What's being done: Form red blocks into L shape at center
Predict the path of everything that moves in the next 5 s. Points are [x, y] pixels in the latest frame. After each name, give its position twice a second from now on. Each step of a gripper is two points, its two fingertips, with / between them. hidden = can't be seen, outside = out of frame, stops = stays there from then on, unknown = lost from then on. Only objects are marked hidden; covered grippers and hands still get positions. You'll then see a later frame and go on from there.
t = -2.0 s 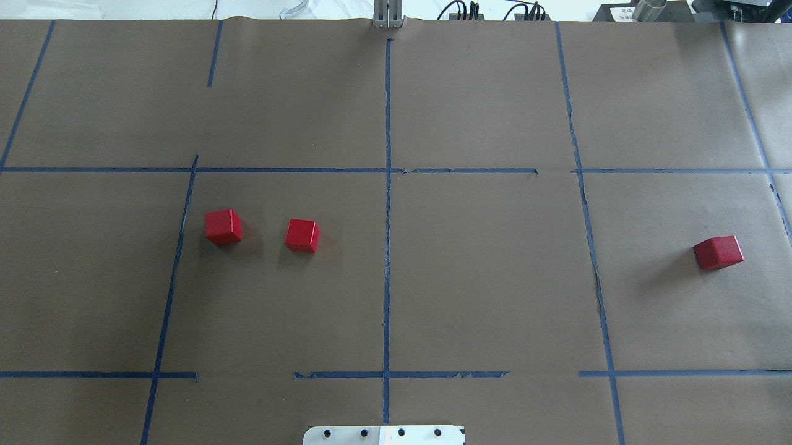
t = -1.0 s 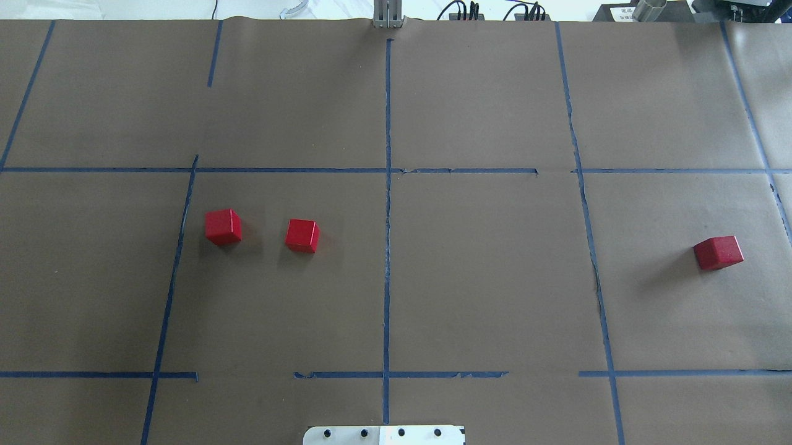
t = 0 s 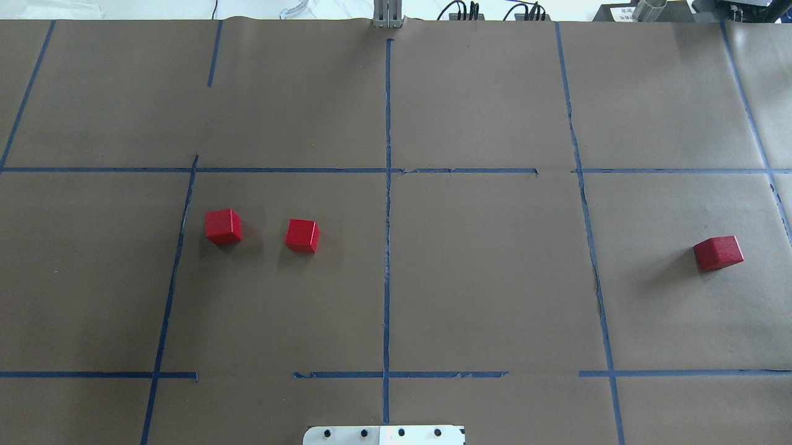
red cube: [718, 253] [718, 253] [718, 253] [718, 253] [717, 253] [676, 246] [635, 238] [593, 231] [525, 241] [430, 250] [394, 256]
robot's right gripper: [783, 227]/outside [733, 235]/[779, 230] [712, 243]/[758, 236] [702, 243]/[747, 236] [704, 249]/[748, 243] [702, 260]/[741, 254] [690, 247]/[715, 241] [586, 232]/[612, 230] [467, 244]/[494, 247] [399, 246]/[425, 252] [378, 255]/[404, 260]

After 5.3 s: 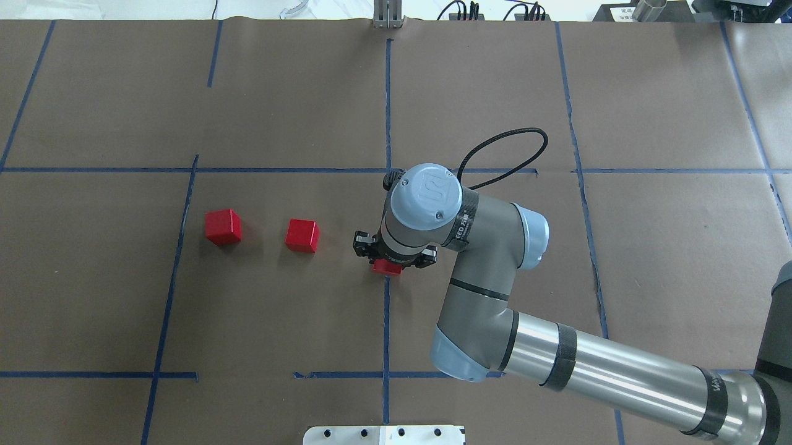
red cube: [302, 235] [302, 235] [302, 235] [302, 235] [302, 235] [302, 235] [302, 235] [302, 235] [302, 236] [314, 232] [357, 218]
robot's left gripper: outside outside outside outside [94, 197]/[136, 199] [230, 220]/[273, 226] [269, 229]/[314, 236] [274, 227]/[318, 235] [282, 231]/[321, 237] [309, 225]/[335, 229] [347, 213]/[374, 216]
robot's right gripper: [375, 258]/[402, 263] [371, 257]/[405, 263] [361, 246]/[407, 254] [387, 210]/[437, 222] [440, 205]/[491, 216] [466, 213]/[518, 225] [521, 216]/[572, 228] [544, 220]/[595, 232] stops

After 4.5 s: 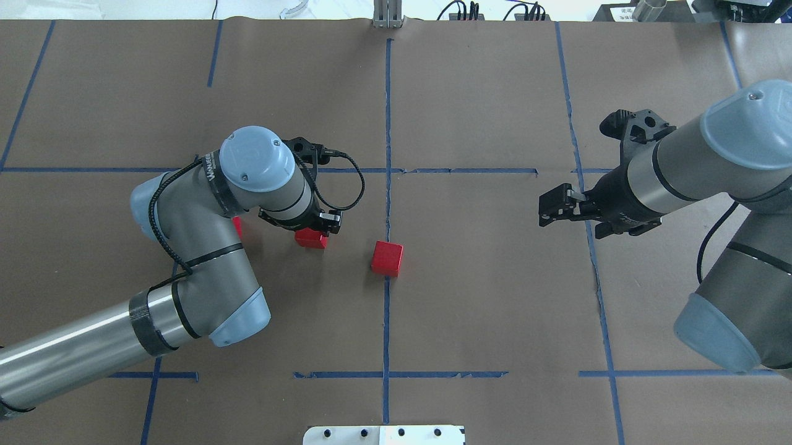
red cube: [312, 232] [356, 218] [367, 223] [377, 228] [387, 234] stops
robot's left gripper: [306, 226]/[333, 230] [346, 213]/[372, 216] [371, 223]/[398, 224] [377, 231]/[404, 232] [377, 234]/[404, 235] [376, 234]/[403, 235] [375, 235]/[402, 235] [365, 233]/[410, 233] [336, 215]/[384, 215] [258, 205]/[306, 202] [202, 210]/[250, 201]

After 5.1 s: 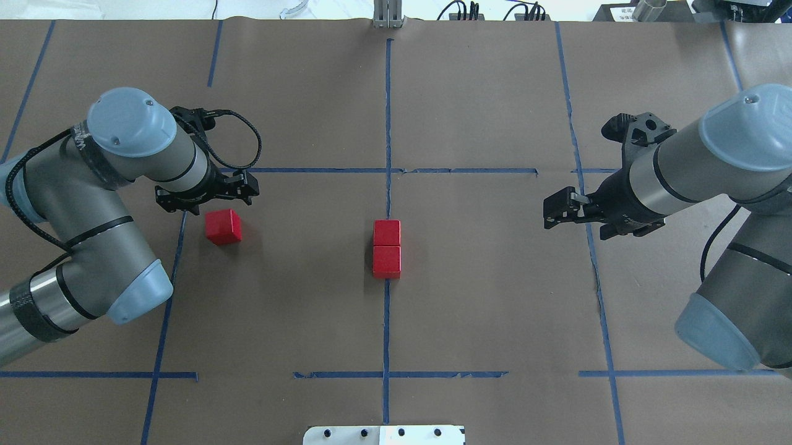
red cube: [223, 226] [223, 226] [223, 226] [223, 226] [223, 226] [228, 226] [253, 217] [277, 209] [317, 218] [327, 224] [341, 230]
robot's left gripper: [198, 212]/[246, 203] [193, 217]/[240, 208] [195, 220]/[242, 211] [199, 221]/[243, 213] [202, 226]/[245, 218] [213, 227]/[246, 221] [239, 216]/[265, 208] [273, 215]/[296, 197] [306, 230]/[316, 204] [322, 241]/[325, 214] [343, 246]/[343, 219]

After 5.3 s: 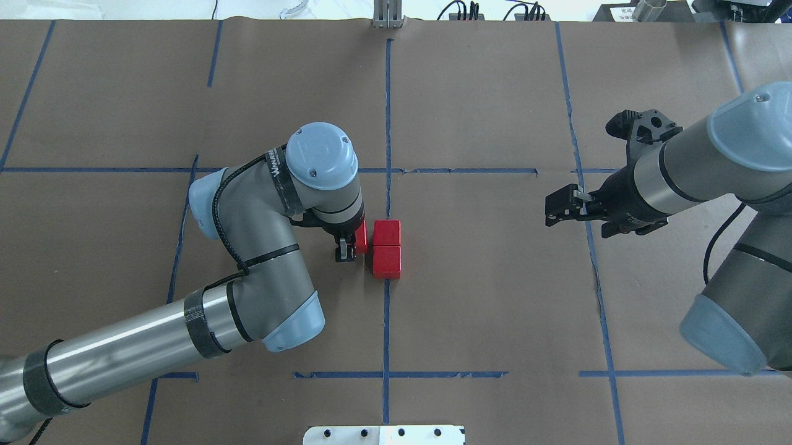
robot's left gripper: [351, 252]/[350, 225] [356, 254]/[355, 228] [356, 252]/[355, 226] [357, 252]/[356, 226] [358, 254]/[358, 228] [358, 253]/[358, 227] [360, 252]/[359, 223] [361, 257]/[360, 213] [348, 248]/[352, 202] [273, 251]/[300, 205] [181, 243]/[229, 211]
robot's right gripper: [549, 221]/[601, 231] [550, 221]/[602, 232] [551, 222]/[602, 232] [551, 222]/[602, 233] [551, 222]/[602, 232] [551, 222]/[602, 232] [551, 222]/[602, 233] [551, 222]/[602, 233] [551, 222]/[603, 232] [577, 216]/[629, 226] [644, 189]/[695, 191]

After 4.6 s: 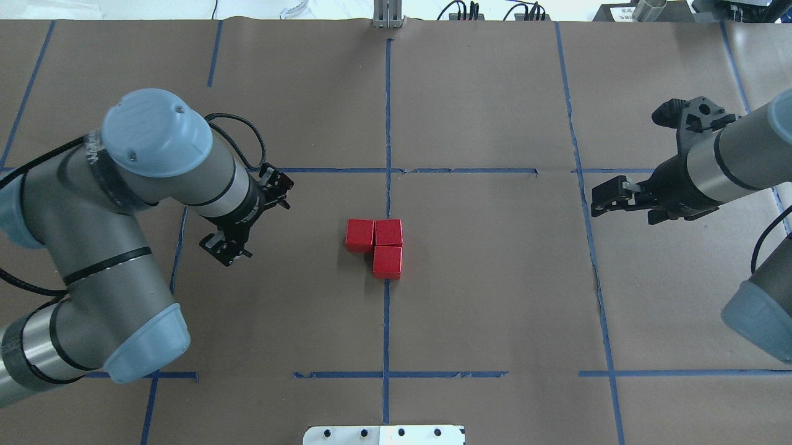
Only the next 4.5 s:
robot's left gripper: [251, 251]/[284, 207] [145, 234]/[197, 209] [7, 199]/[68, 193] outside outside outside outside outside stops
robot's right gripper: [592, 212]/[644, 219] [673, 181]/[723, 181] [780, 191]/outside outside outside outside outside outside outside outside

